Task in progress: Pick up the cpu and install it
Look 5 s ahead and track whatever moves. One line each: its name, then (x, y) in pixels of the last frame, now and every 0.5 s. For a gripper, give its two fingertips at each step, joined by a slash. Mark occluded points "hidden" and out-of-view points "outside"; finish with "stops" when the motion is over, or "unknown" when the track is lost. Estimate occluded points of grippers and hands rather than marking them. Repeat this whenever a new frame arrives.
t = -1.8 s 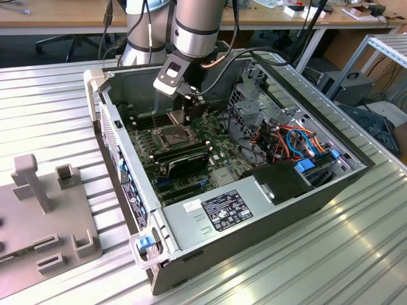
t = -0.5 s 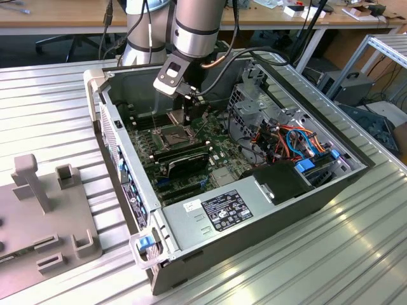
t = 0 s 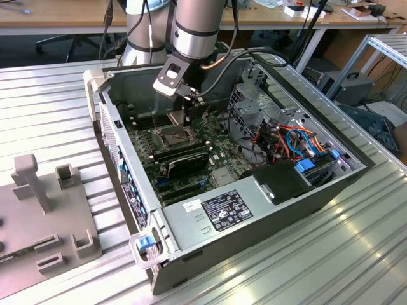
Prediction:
square silver CPU: (179, 118) (178, 119) (178, 120) (177, 121) (177, 123) (177, 123) (177, 123) (177, 124) (176, 126) (176, 128) (176, 130)
gripper: (186, 124)/(178, 111) (186, 126)/(178, 113) (186, 126)/(178, 113) (185, 128)/(177, 115) (185, 129)/(177, 116) (185, 129)/(177, 116) (185, 129)/(177, 116) (184, 130)/(177, 117) (184, 132)/(176, 119) (184, 134)/(176, 122) (183, 136)/(176, 124)

